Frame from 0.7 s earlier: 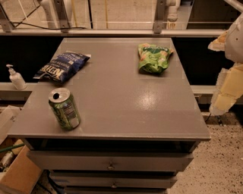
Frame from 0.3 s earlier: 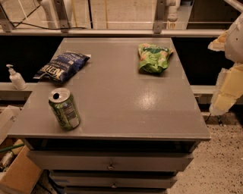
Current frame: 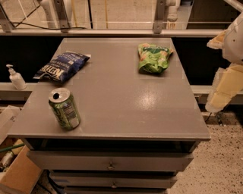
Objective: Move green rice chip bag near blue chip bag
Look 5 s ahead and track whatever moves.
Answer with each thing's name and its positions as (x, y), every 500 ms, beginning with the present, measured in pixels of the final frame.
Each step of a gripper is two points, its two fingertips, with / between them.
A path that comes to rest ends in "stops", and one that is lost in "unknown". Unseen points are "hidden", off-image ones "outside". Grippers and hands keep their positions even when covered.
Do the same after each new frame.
green rice chip bag: (154, 58) (154, 58) (154, 58) (154, 58) (154, 58) (154, 58) (153, 57) (150, 54) (144, 49) (134, 42) (121, 34)
robot gripper: (210, 110)/(208, 45) (193, 98)/(198, 41) (180, 86)/(191, 38) (169, 77)/(185, 38) (161, 73)/(178, 40) (154, 71)/(171, 43) (152, 71)/(167, 46) (153, 64)/(161, 49) (150, 57)/(155, 45) (142, 50)/(147, 37) (131, 42)/(136, 27)

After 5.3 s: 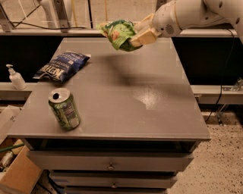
green rice chip bag: (120, 35) (113, 41) (109, 46) (108, 47) (107, 49) (104, 50) (101, 52) (100, 52) (98, 54) stops
robot gripper: (130, 43)/(135, 28) (123, 50)/(127, 35) (119, 54)/(121, 40) (118, 55)/(120, 41) (115, 57)/(118, 44) (112, 58)/(114, 46) (108, 60)/(110, 48) (107, 60)/(109, 48) (104, 59)/(106, 48) (107, 69)/(111, 32) (121, 62)/(128, 23)

